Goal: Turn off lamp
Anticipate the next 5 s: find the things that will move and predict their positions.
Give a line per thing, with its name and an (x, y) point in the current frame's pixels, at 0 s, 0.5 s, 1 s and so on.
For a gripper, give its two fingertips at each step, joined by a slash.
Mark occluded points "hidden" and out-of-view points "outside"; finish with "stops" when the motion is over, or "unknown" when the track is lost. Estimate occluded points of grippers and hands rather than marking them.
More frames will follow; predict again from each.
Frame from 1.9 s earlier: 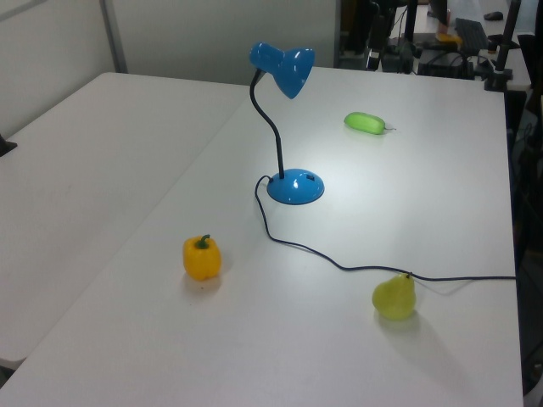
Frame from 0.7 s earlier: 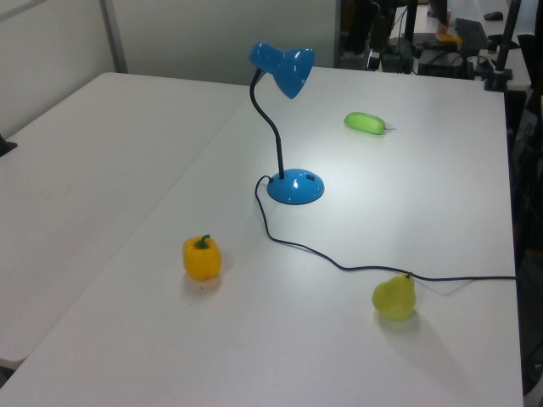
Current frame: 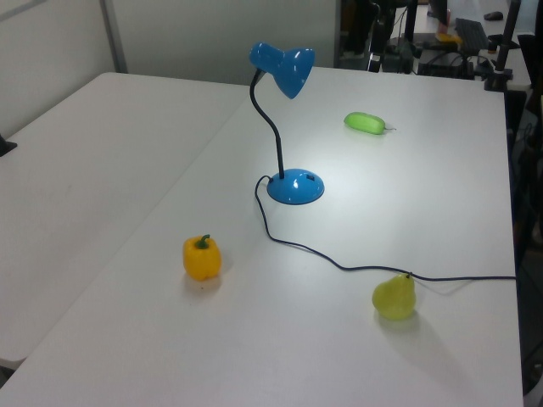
gripper: (378, 62)/(373, 71) (376, 67)/(374, 71) (375, 72)/(375, 73) (375, 75)/(375, 75) (382, 79)/(382, 79) (407, 96)/(407, 96) (407, 137)/(407, 137) (383, 162)/(383, 162) (357, 171)/(357, 171) (334, 176)/(334, 176) (318, 175)/(318, 176)

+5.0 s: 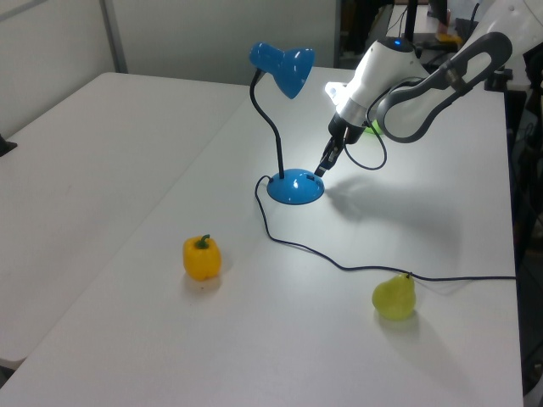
gripper: (318, 175)/(318, 175) (313, 176)/(313, 176) (313, 177)/(313, 177) (314, 179)/(314, 179) (321, 181)/(321, 182) (351, 172)/(351, 174) (393, 124)/(381, 139) (415, 64)/(395, 77) (397, 47)/(377, 57) (373, 55)/(366, 68) (374, 56)/(370, 70)

